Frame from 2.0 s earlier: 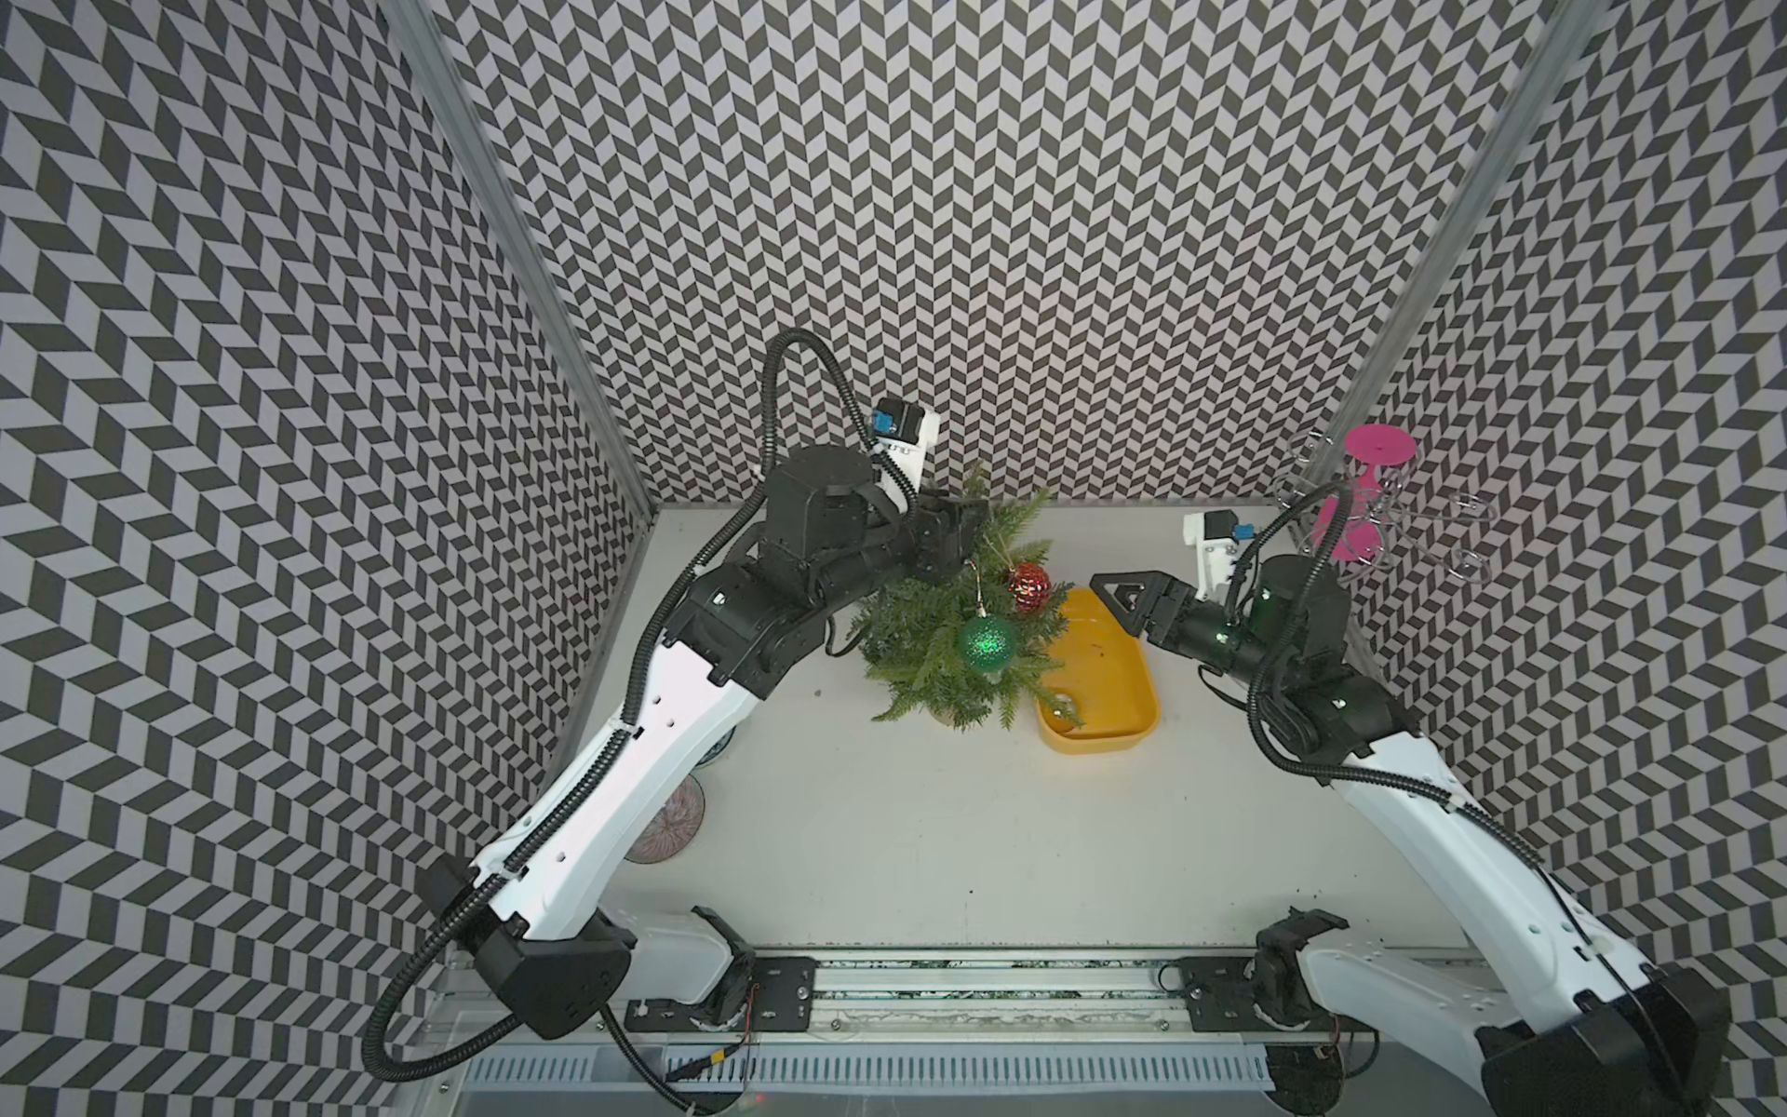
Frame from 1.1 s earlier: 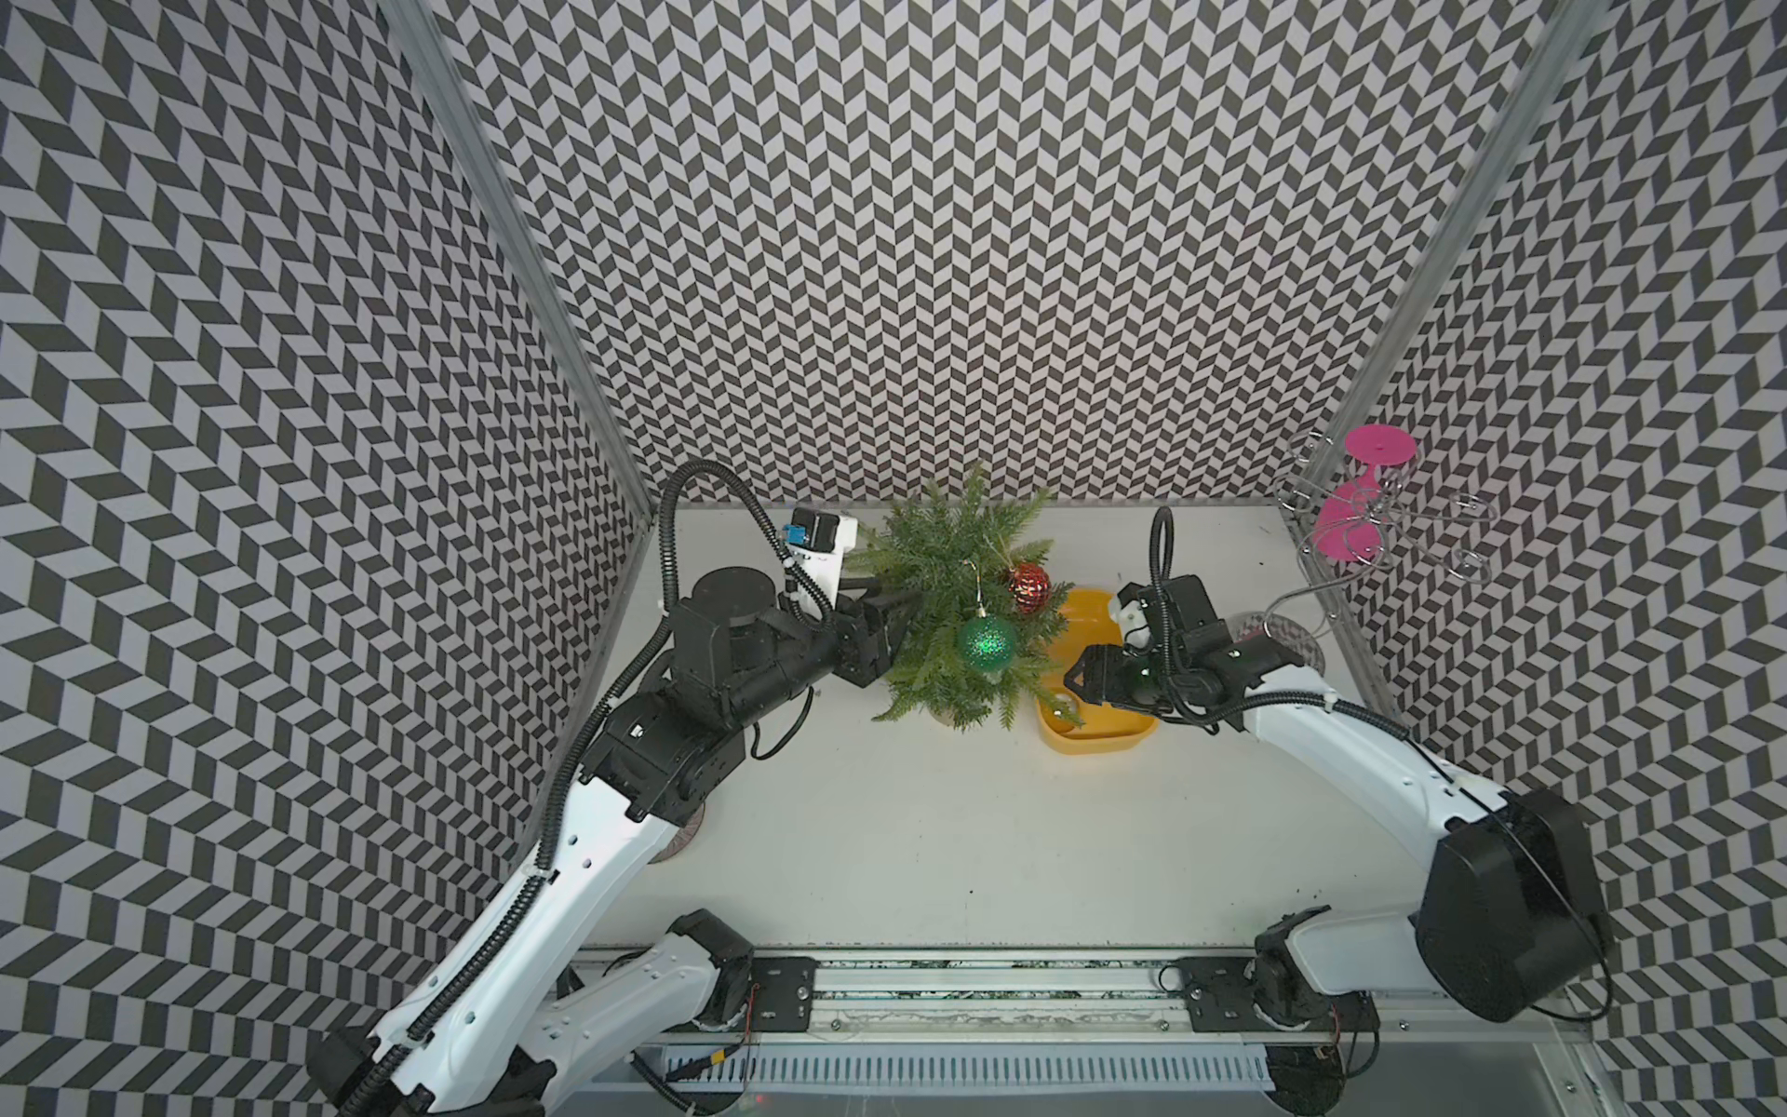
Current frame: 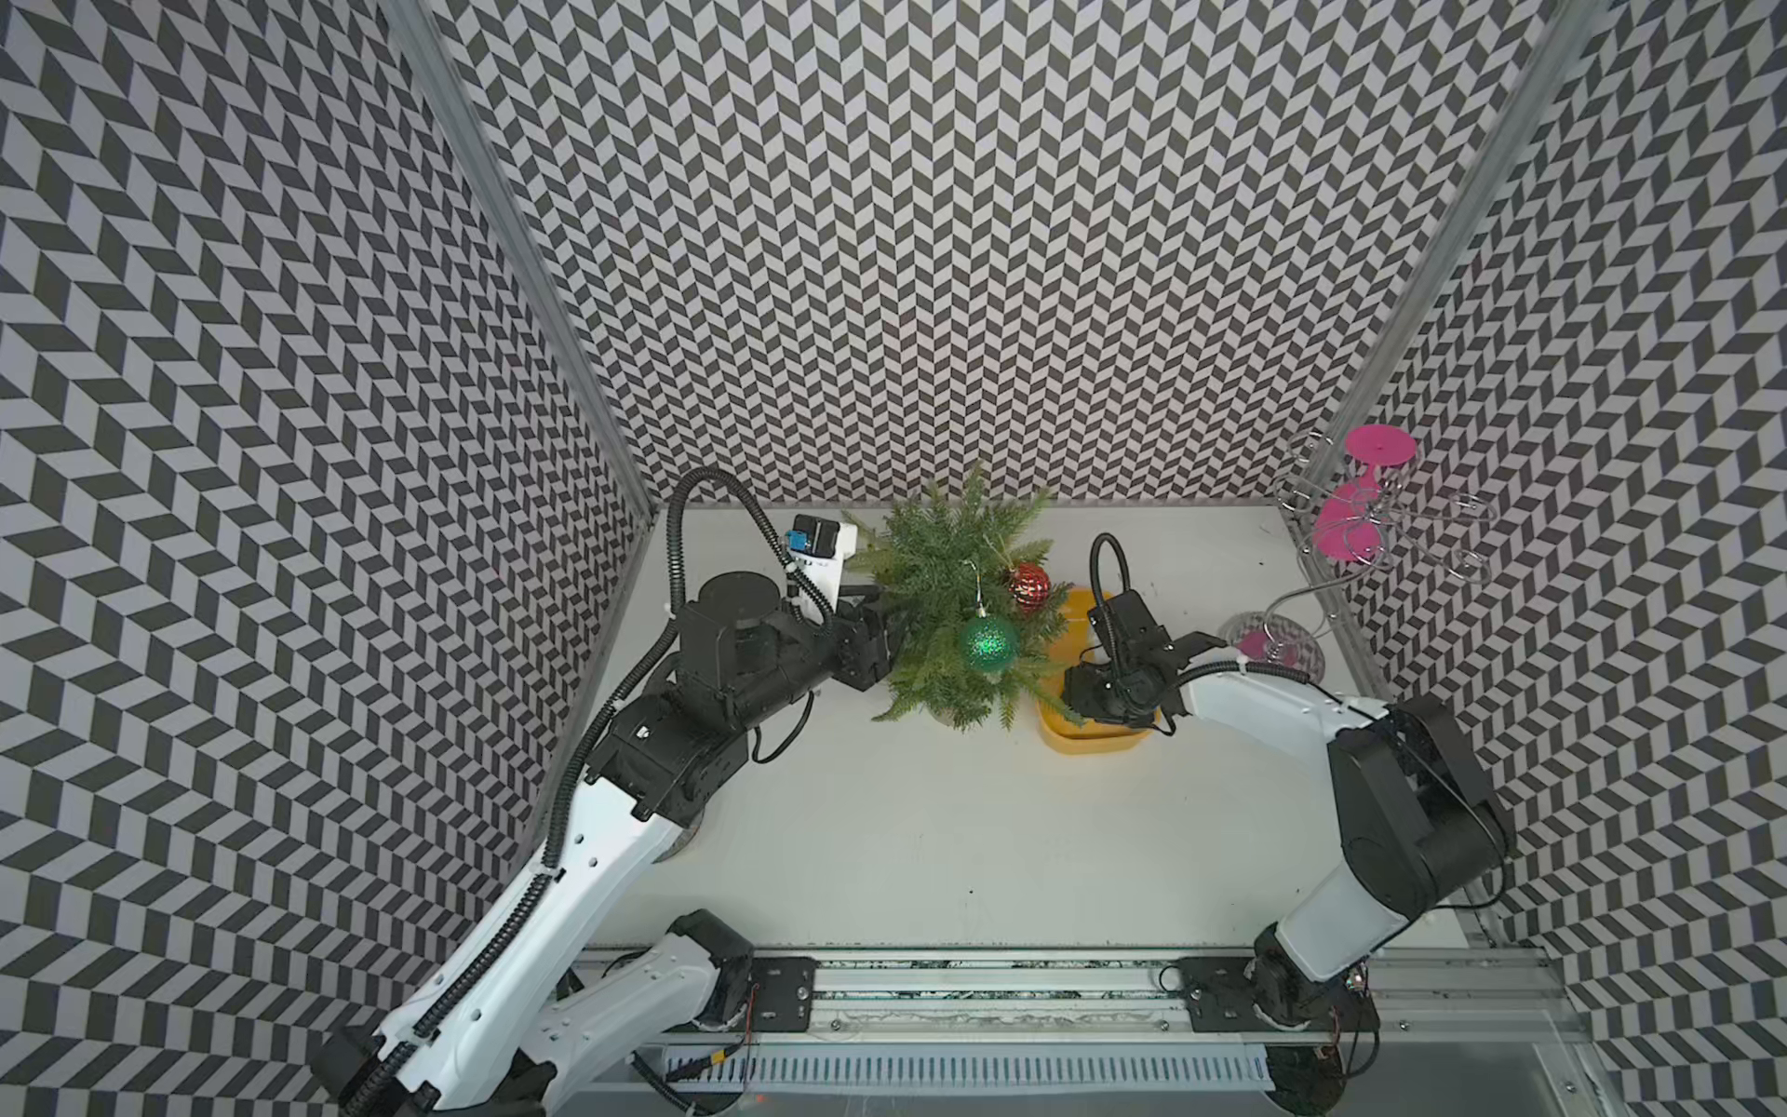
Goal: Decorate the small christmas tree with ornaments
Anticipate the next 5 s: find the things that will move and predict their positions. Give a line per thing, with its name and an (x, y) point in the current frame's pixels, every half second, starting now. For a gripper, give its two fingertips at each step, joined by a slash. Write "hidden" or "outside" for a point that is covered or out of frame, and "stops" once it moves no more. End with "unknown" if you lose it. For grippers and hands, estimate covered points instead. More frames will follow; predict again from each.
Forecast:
shiny gold ball ornament: (1067, 704) hidden hidden hidden (1100, 642) (1115, 564) (1095, 512) (1033, 494) (990, 507) (956, 514) (951, 500)
robot's left gripper: (879, 591)/(918, 604) (881, 591)/(920, 604) (885, 592)/(923, 605) (883, 590)/(921, 601) (879, 566)/(917, 578) (861, 544)/(898, 553) (855, 525)/(891, 534) (854, 515)/(886, 522) (832, 507)/(862, 513) (850, 511)/(877, 519) (861, 508)/(887, 513)
robot's right gripper: (1061, 704)/(1103, 708) (1062, 690)/(1105, 692) (1061, 692)/(1103, 694) (1063, 690)/(1103, 692) (1085, 642)/(1125, 648) (1099, 556)/(1138, 562) (1072, 502)/(1104, 503) (1007, 493)/(1034, 489) (954, 510)/(977, 505) (932, 517)/(954, 512) (924, 497)/(951, 494)

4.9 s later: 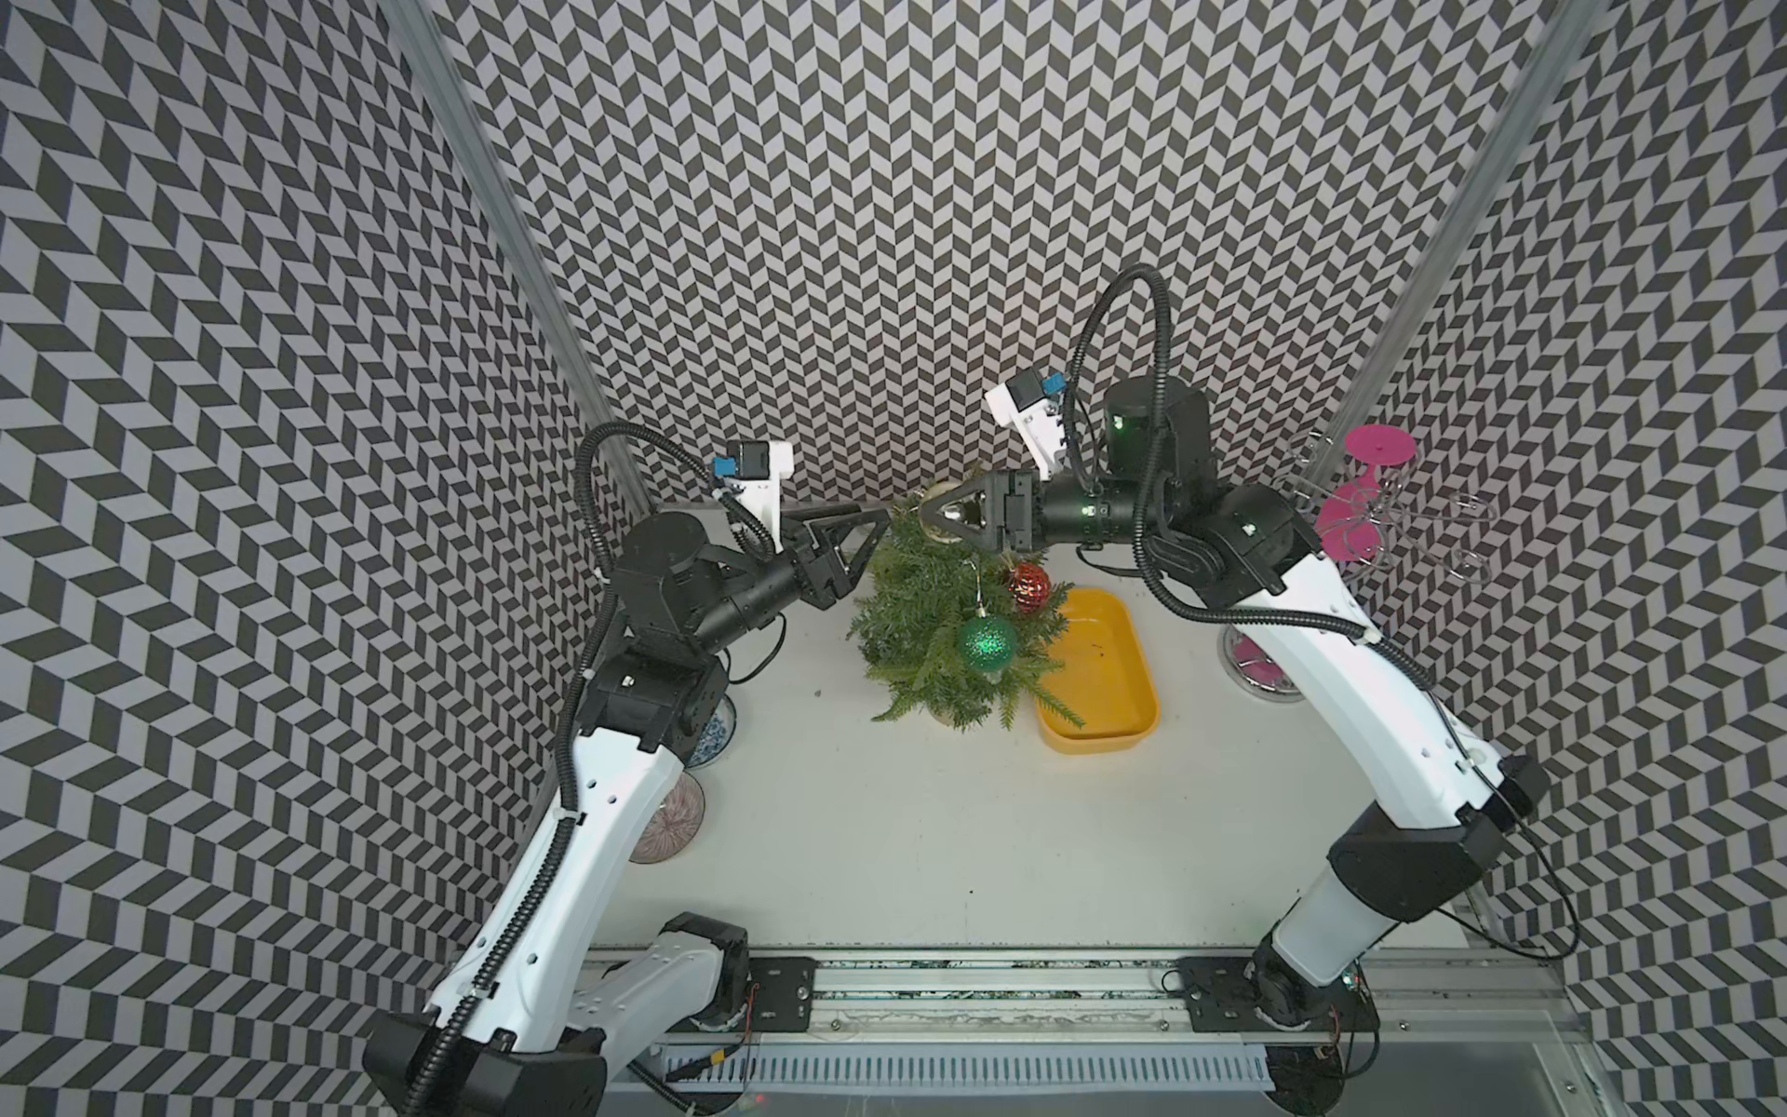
shiny gold ball ornament: (952, 508) (949, 478) (942, 490) (941, 499) (936, 513) (941, 524) (943, 535) (940, 543) (933, 552) (925, 564) (920, 580)
robot's right gripper: (925, 511)/(950, 507) (926, 476)/(957, 471) (918, 490)/(952, 483) (918, 499)/(953, 490) (909, 515)/(947, 501) (917, 525)/(956, 508) (916, 537)/(955, 515) (914, 549)/(952, 525) (907, 561)/(944, 537) (902, 570)/(940, 545) (896, 577)/(935, 550)

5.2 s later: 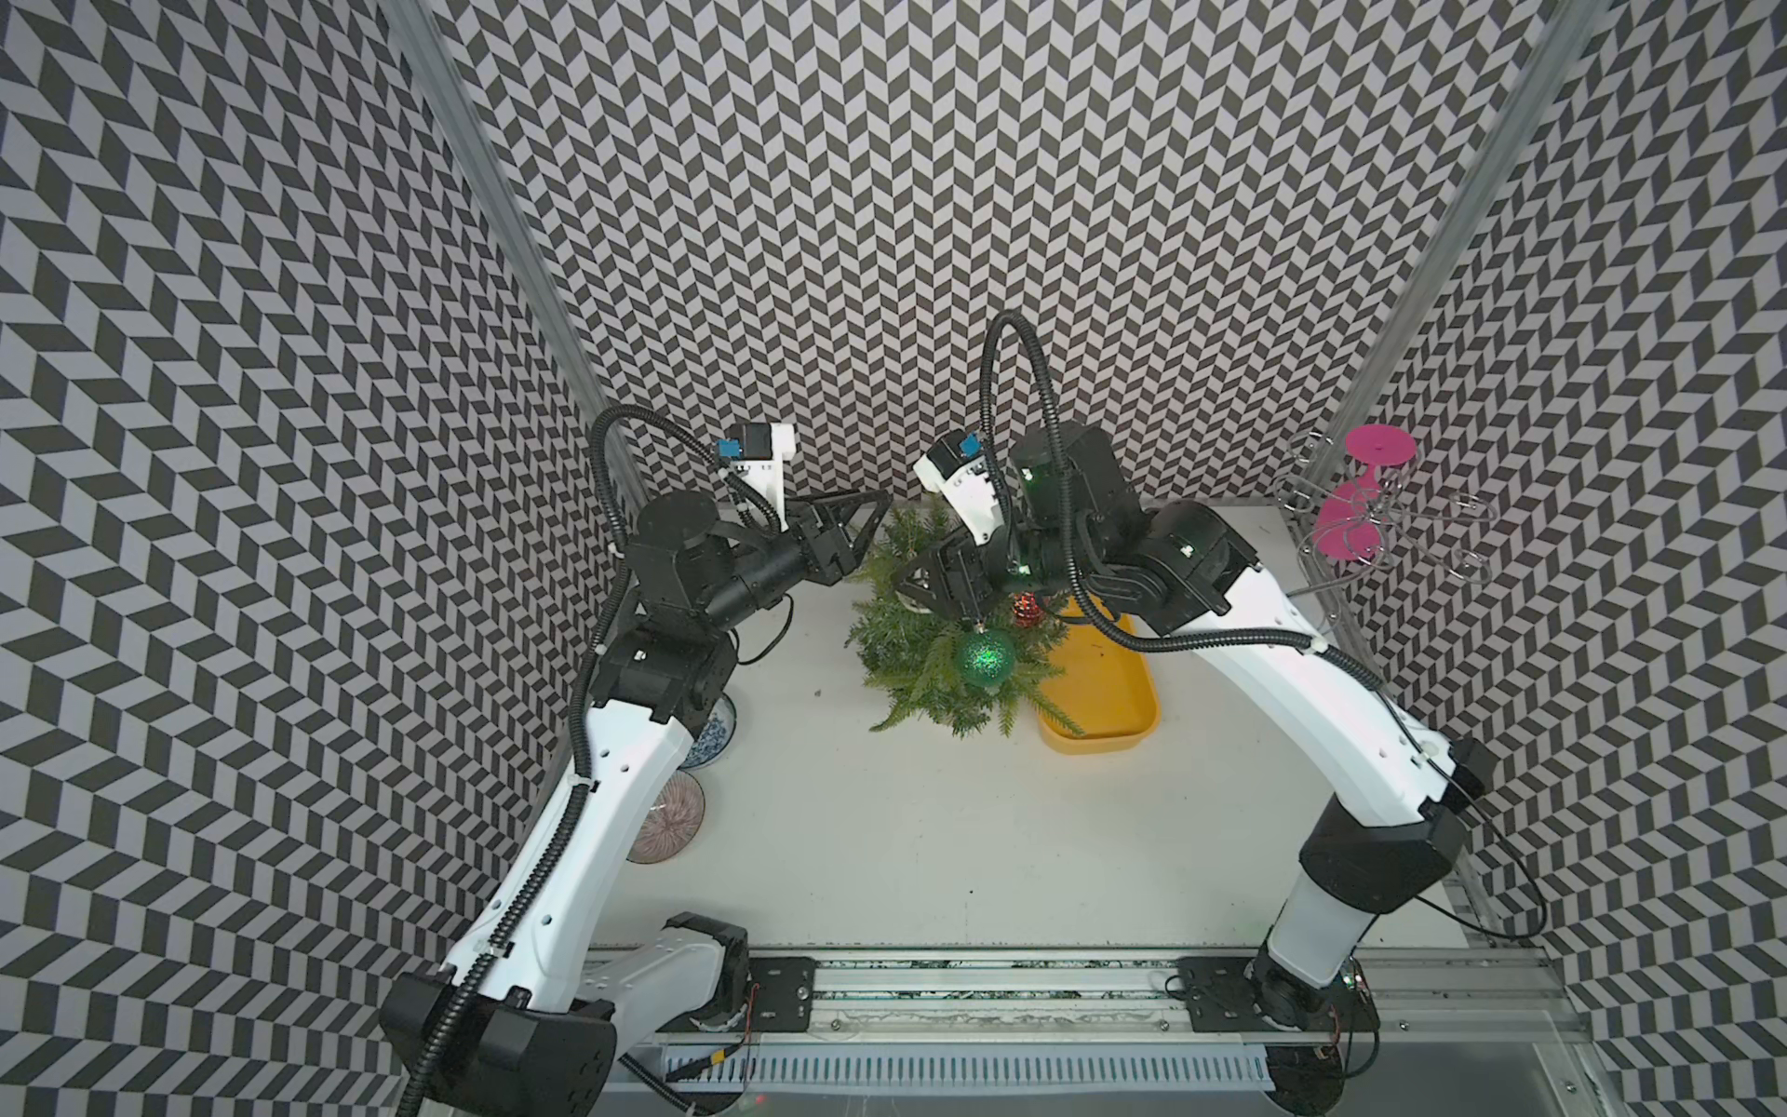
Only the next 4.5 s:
robot's left gripper: (860, 493)/(886, 495) (860, 493)/(886, 495) (860, 493)/(886, 495) (855, 491)/(886, 493) (844, 518)/(880, 522) (769, 597)/(813, 593) (719, 640)/(784, 614) (685, 675)/(750, 652) (715, 637)/(781, 628) (722, 644)/(791, 641)
robot's right gripper: (893, 581)/(931, 554) (892, 580)/(933, 553) (899, 551)/(951, 523) (956, 512)/(1014, 486) (1034, 552)/(1084, 532) (1108, 619)/(1162, 616) (1161, 612)/(1232, 633) (1220, 646)/(1294, 677) (1207, 636)/(1281, 658) (1202, 631)/(1276, 647)

